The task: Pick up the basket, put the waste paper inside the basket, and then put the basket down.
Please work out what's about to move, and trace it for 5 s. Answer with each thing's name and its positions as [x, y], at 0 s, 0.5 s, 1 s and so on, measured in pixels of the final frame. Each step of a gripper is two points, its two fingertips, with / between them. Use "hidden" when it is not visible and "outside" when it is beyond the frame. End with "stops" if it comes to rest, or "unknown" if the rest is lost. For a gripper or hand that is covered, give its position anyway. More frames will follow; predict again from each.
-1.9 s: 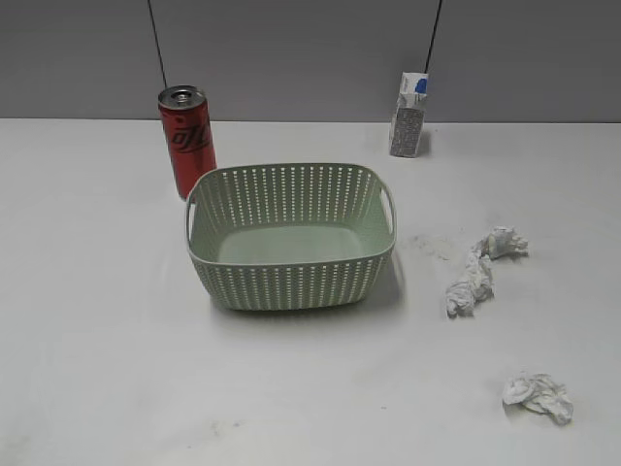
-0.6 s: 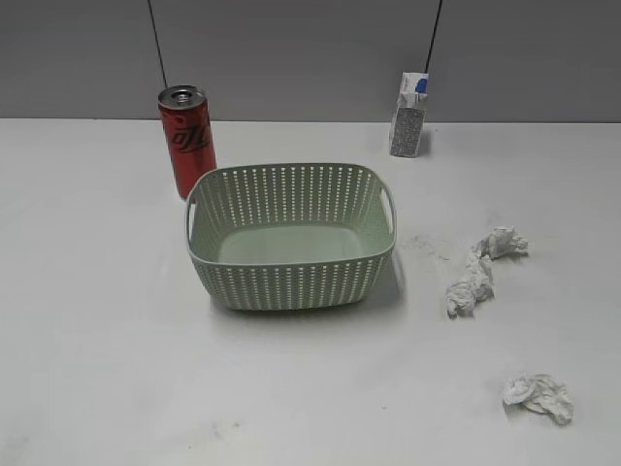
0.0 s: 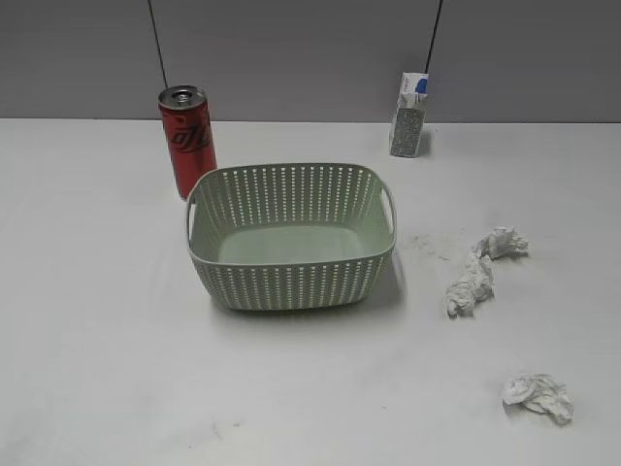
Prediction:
green perforated plastic basket: [291, 236] [291, 236] [291, 236] [291, 236] [289, 237] [280, 223] [270, 216] [262, 226] [254, 237] stops
robot's left gripper: outside outside [35, 142]/[97, 151] [162, 203]/[215, 208] [189, 255]/[224, 257] [201, 233]/[201, 233] [175, 249]/[175, 249] [169, 248]/[169, 248] [168, 248]/[168, 248] stops
robot's right gripper: outside outside outside outside outside outside outside [583, 237]/outside [478, 214]/[528, 214] [477, 247]/[525, 247] [486, 246]/[497, 246]

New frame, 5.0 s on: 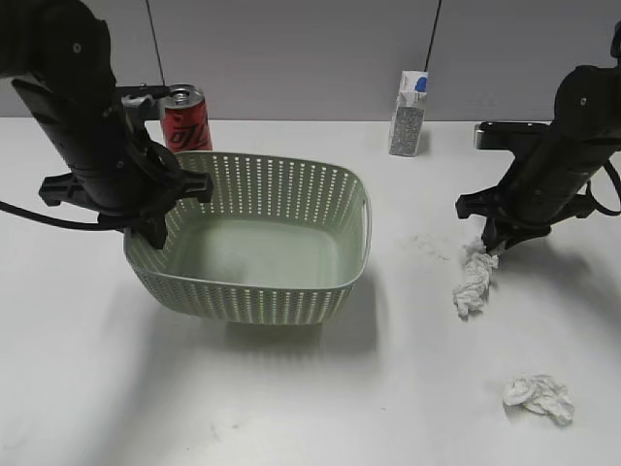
crumpled white paper with a tail: [489, 242] [423, 185] [308, 177] [268, 257] [269, 262] [269, 262] [270, 261] [272, 258] [272, 265] [272, 272] [271, 273]
oblong crumpled white paper: [475, 285] [475, 285] [475, 285] [475, 285] [475, 285] [477, 269] [482, 231] [318, 132] [298, 252] [300, 266] [299, 267]
robot's right gripper: [486, 246]/[497, 246] [467, 178]/[470, 178] [289, 139]/[295, 138] [288, 170]/[335, 146] [455, 227]/[507, 221] [453, 278]/[504, 281] [470, 238]/[473, 238] [304, 120]/[309, 119] [272, 165]/[321, 139] [470, 278]/[516, 249] [498, 422]/[548, 396]

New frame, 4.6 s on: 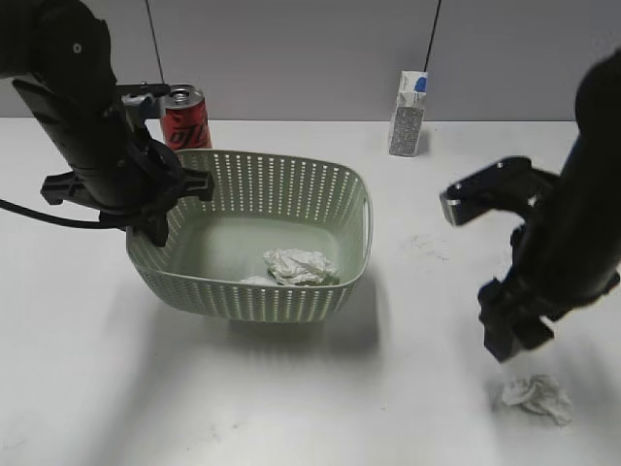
green perforated plastic basket: [251, 236] [250, 236] [250, 236] [251, 235] [253, 233] [252, 235] [268, 223] [282, 224] [297, 224] [303, 224] [303, 224]
crumpled white paper with a tail: [272, 273] [271, 274] [271, 274] [272, 272] [273, 270] [273, 273] [298, 261] [312, 255] [326, 250] [332, 248] [332, 248]
oblong crumpled white paper: [300, 267] [299, 267] [299, 267] [300, 266] [301, 264] [300, 266] [320, 251] [329, 248] [338, 244] stops
crumpled white paper wad: [539, 398] [537, 404] [501, 335] [421, 223] [332, 147] [312, 235] [347, 236] [355, 235] [362, 233] stops
robot's left gripper: [165, 244]/[166, 244] [165, 244]/[166, 244] [164, 244]/[166, 245] [165, 243]/[167, 243] [167, 242]/[169, 242] [166, 244]/[168, 244] [182, 240]/[184, 240] [207, 219]/[209, 219] [223, 228]/[228, 228] [203, 226]/[253, 224] [148, 171]/[206, 171]
robot's right gripper: [491, 338]/[537, 308] [497, 428]/[546, 404] [500, 387]/[502, 387] [419, 179]/[419, 179] [291, 171]/[300, 170] [302, 162]/[350, 150] [389, 144]/[435, 130] outside outside outside outside

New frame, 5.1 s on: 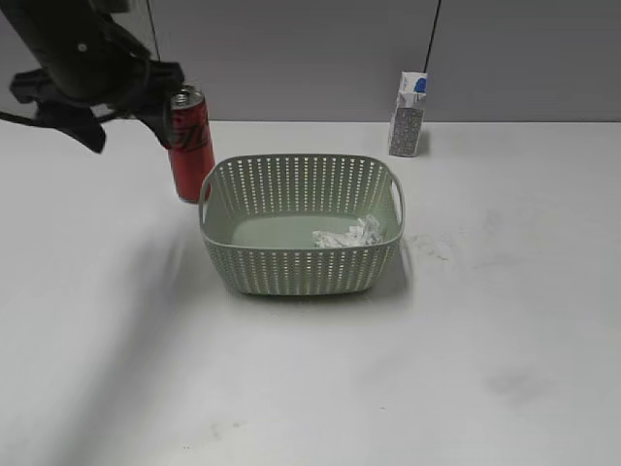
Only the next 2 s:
robot's left gripper: [117, 150]/[178, 151] outside/[3, 60] outside outside outside

